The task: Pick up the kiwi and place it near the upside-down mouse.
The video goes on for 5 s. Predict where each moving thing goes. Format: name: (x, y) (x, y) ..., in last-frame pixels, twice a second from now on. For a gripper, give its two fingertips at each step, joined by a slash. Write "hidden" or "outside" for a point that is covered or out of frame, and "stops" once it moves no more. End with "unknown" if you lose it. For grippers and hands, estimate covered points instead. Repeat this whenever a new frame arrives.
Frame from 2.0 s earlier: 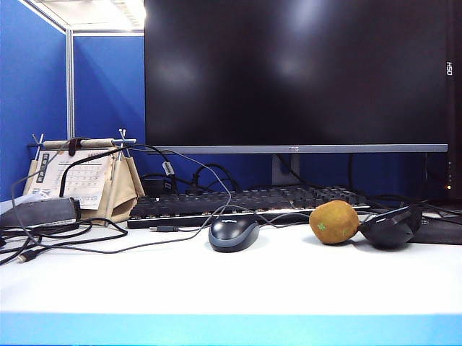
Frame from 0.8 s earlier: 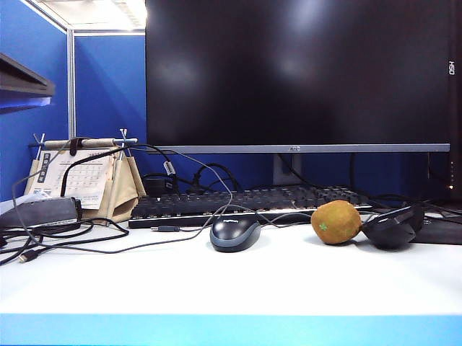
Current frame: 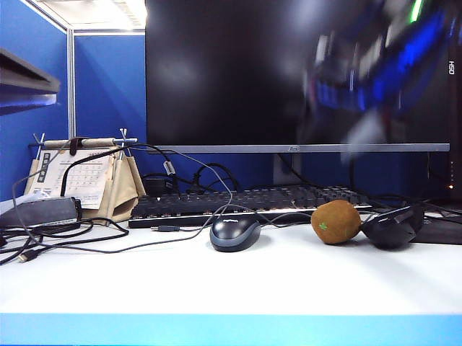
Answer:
brown kiwi: (334, 222) (334, 222) (333, 223) (333, 223) (332, 223) (317, 218) (320, 218) (319, 218) (314, 202) (317, 83) (361, 36)
black angular gaming mouse: (392, 227) (392, 227) (393, 227) (402, 228) (406, 228) stops
left gripper: (59, 86)/(56, 99) (62, 80)/(58, 94) (63, 74)/(60, 89) (63, 74)/(61, 89) (63, 72)/(61, 87) (63, 71)/(61, 86) (63, 71)/(61, 87) (63, 72)/(61, 88) (63, 72)/(61, 88) (63, 72)/(61, 88) (62, 76)/(61, 91)
right gripper: (301, 144)/(342, 157) (303, 189)/(349, 201) (305, 217)/(353, 224) (305, 227)/(354, 235) (305, 228)/(354, 237) (308, 216)/(342, 222) (296, 202)/(340, 209) (295, 220)/(341, 226) (294, 206)/(330, 208) (297, 84)/(338, 88) (337, 39)/(382, 43)

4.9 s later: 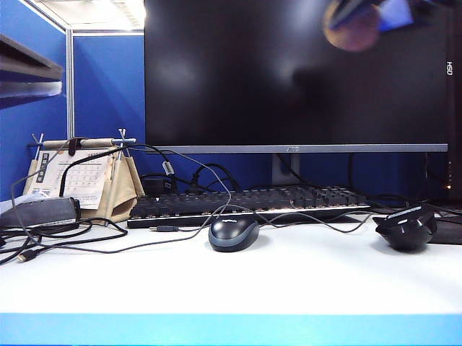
brown kiwi: (352, 24) (424, 128) (461, 209) (461, 243) (461, 228) (461, 233) (460, 249) stops
left gripper: (63, 73)/(61, 88) (61, 94)/(58, 108) (61, 94)/(58, 108) (61, 90)/(58, 105) (60, 87)/(58, 103) (60, 89)/(58, 104) (60, 89)/(58, 104) (60, 89)/(58, 105) outside outside outside
right gripper: (328, 26)/(372, 30) (397, 136)/(447, 137) (436, 215)/(461, 217) (433, 247)/(461, 249) (432, 232)/(461, 235) (431, 237)/(461, 241) (414, 250)/(461, 255) (411, 247)/(461, 253) outside outside outside

